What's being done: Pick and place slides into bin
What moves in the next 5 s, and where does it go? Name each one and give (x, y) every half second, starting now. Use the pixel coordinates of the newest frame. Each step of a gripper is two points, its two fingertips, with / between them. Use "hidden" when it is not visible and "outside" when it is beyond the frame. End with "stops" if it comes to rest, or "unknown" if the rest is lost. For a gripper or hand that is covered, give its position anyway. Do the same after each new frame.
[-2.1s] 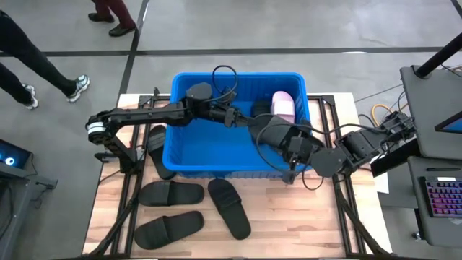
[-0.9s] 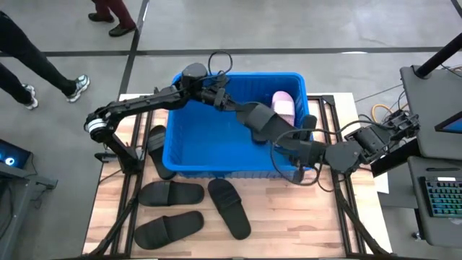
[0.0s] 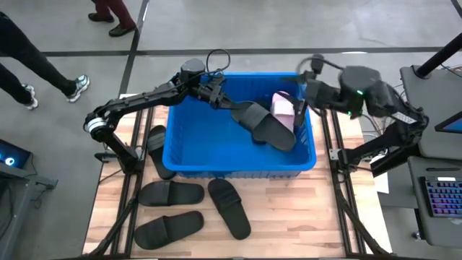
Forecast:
black slide sandal: (264, 126) (263, 124) (263, 124) (262, 126) (261, 127) (261, 126) (263, 124) (266, 122) (264, 116) (262, 109) (261, 110)
robot's left gripper: (239, 107)/(239, 107) (239, 105)/(239, 105) (239, 105)/(239, 105) (238, 107)/(237, 107) (238, 106)/(238, 106) (238, 106)/(238, 106) (240, 100)/(236, 101) (236, 87)/(233, 88) (221, 59)/(218, 67) (196, 61)/(197, 72) (188, 63)/(191, 73)
robot's right gripper: (274, 90)/(278, 80) (266, 102)/(266, 92) (262, 121)/(259, 108) (261, 124)/(256, 113) (251, 127)/(248, 116) (253, 111)/(252, 110) (256, 108)/(256, 108) (265, 102)/(265, 102) (268, 95)/(268, 95) (265, 91)/(265, 91) (263, 95)/(263, 95)

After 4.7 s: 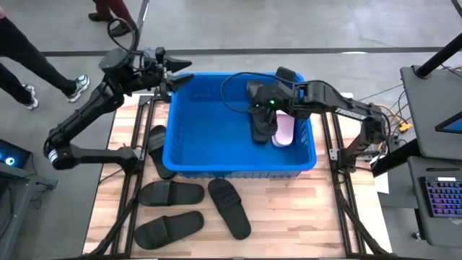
black slide sandal: (262, 108) (260, 110) (261, 111) (262, 113) (263, 115) (263, 116) stops
robot's right gripper: (265, 91)/(265, 91) (262, 96)/(262, 96) (262, 98)/(262, 98) (265, 99)/(265, 99) (265, 104)/(265, 104) (266, 105)/(266, 105) (265, 106)/(266, 105) (265, 110)/(267, 105) (266, 111)/(268, 106) (265, 114)/(268, 106) (266, 117)/(269, 108)

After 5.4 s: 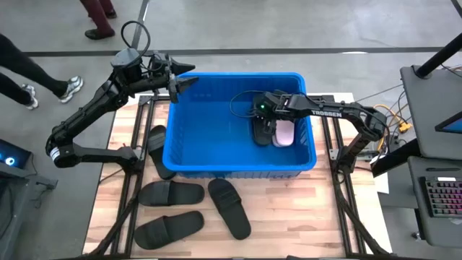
robot's left gripper: (195, 67)/(198, 76) (194, 68)/(198, 78) (194, 72)/(197, 81) (194, 74)/(197, 81) (195, 76)/(196, 81) (202, 76)/(202, 81) (220, 104)/(220, 113) (223, 124)/(223, 133) (219, 144)/(220, 152) (208, 173)/(211, 177) (208, 173)/(210, 178)
robot's right gripper: (266, 119)/(270, 108) (262, 112)/(270, 101) (242, 106)/(248, 98) (242, 100)/(246, 92) (279, 91)/(282, 83) (298, 99)/(301, 93) (299, 107)/(301, 101) (297, 106)/(299, 101) (283, 115)/(285, 109) (279, 114)/(281, 108) (276, 130)/(275, 125)

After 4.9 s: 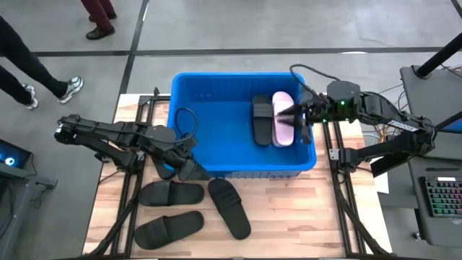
robot's left gripper: (208, 173)/(210, 178) (207, 175)/(209, 180) (214, 167)/(214, 174) (202, 156)/(199, 165) (171, 148)/(168, 154) (164, 149)/(161, 154) (162, 148)/(159, 153) (158, 144)/(155, 150) stops
robot's right gripper: (277, 119)/(278, 114) (271, 152)/(268, 146) (261, 176)/(257, 170) (253, 168)/(251, 162) (229, 168)/(228, 162) (218, 186)/(216, 169) (226, 207)/(223, 193) (229, 214)/(225, 202) (229, 205)/(226, 194) (229, 199)/(227, 189) (227, 198)/(227, 197)

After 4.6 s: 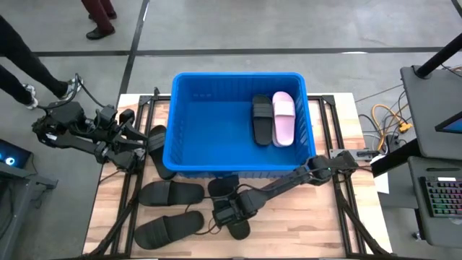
black slide sandal: (229, 209) (230, 216) (225, 217) (210, 196) (206, 167) (213, 156) (212, 157) (213, 144) (216, 128) (218, 112) (226, 111)
robot's left gripper: (158, 144)/(155, 149) (155, 143)/(152, 148) (154, 143)/(151, 148) (155, 143)/(152, 148) (155, 143)/(152, 148) (155, 143)/(152, 148) (155, 143)/(152, 148) (155, 143)/(152, 148) (156, 136)/(154, 142) (149, 99)/(152, 103) (155, 99)/(159, 104)
robot's right gripper: (228, 199)/(227, 190) (228, 199)/(228, 199) (223, 200)/(223, 199) (207, 178)/(207, 178) (203, 141)/(203, 141) (203, 137)/(203, 136) (203, 136)/(203, 136) (202, 127)/(202, 127) (210, 101)/(210, 101) (223, 91)/(223, 91) (231, 95)/(231, 95)

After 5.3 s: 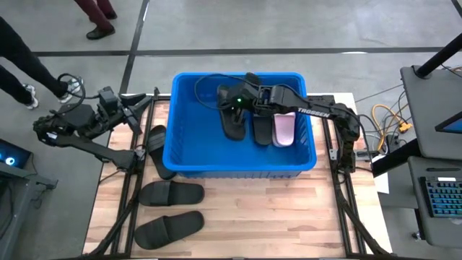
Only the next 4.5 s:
black slide sandal: (232, 112) (235, 114) (235, 119) (236, 120) (238, 121) (240, 122) stops
robot's right gripper: (236, 96)/(236, 96) (240, 98)/(240, 98) (239, 102)/(239, 101) (239, 105)/(239, 105) (240, 108)/(240, 108) (240, 108)/(240, 108) (242, 110)/(242, 109) (242, 111)/(242, 111) (241, 114)/(241, 107) (241, 115)/(243, 102)

